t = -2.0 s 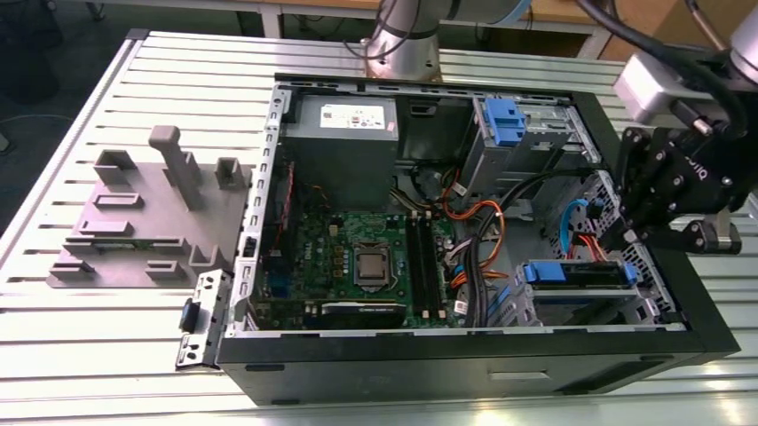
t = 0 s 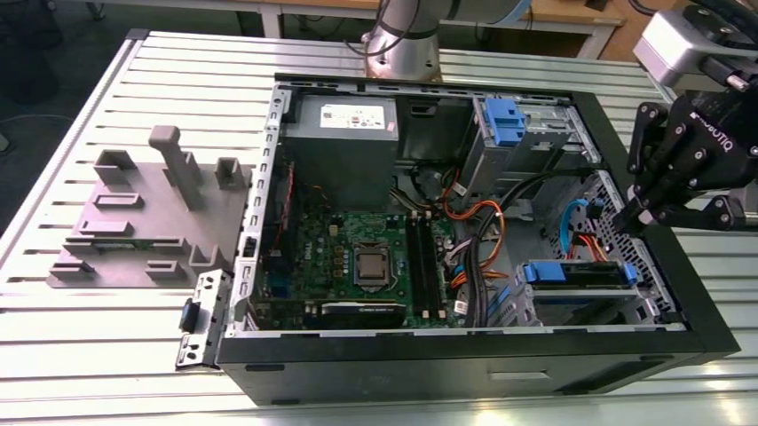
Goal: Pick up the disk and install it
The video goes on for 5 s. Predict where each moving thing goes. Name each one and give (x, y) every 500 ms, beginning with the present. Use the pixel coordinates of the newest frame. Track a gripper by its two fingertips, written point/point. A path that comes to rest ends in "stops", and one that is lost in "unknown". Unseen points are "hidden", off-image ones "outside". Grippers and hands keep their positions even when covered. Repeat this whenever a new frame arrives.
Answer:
gripper: (625, 227)/(625, 228) (625, 227)/(625, 228) (623, 224)/(623, 224) (617, 212)/(617, 212) (609, 200)/(610, 201) (605, 199)/(606, 199) (602, 200)/(603, 201) (598, 200)/(601, 205) (597, 202)/(601, 208) (594, 205)/(600, 216) (594, 211)/(598, 216)

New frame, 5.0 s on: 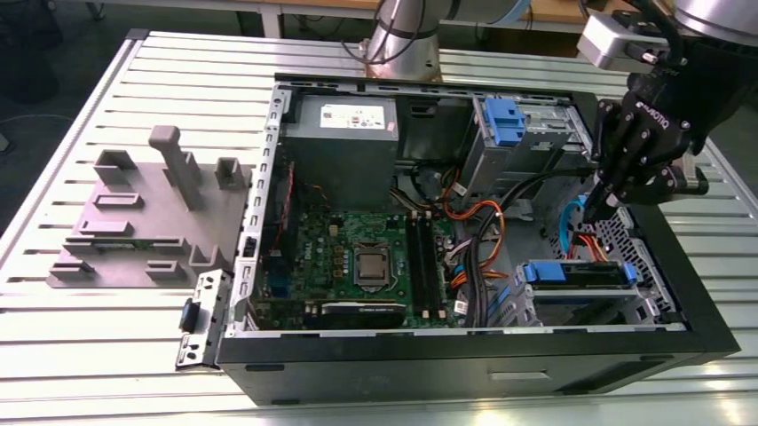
gripper: (594, 211)/(598, 216) (595, 212)/(597, 216) (594, 215)/(596, 220) (591, 217)/(593, 221) (593, 226)/(596, 230) (593, 226)/(596, 231) (593, 226)/(596, 231) (594, 227)/(596, 232) (594, 231)/(597, 236) (596, 238)/(599, 244) (596, 242)/(598, 247)

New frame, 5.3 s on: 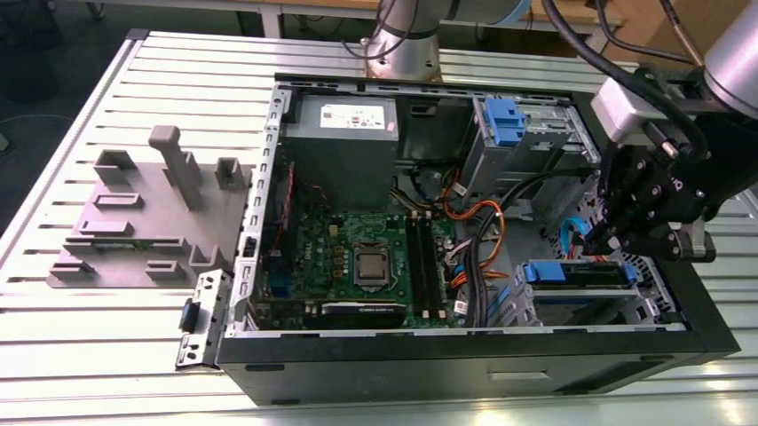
gripper: (596, 246)/(598, 251) (595, 250)/(598, 256) (594, 254)/(596, 259) (593, 256)/(595, 261) (592, 257)/(594, 262) stops

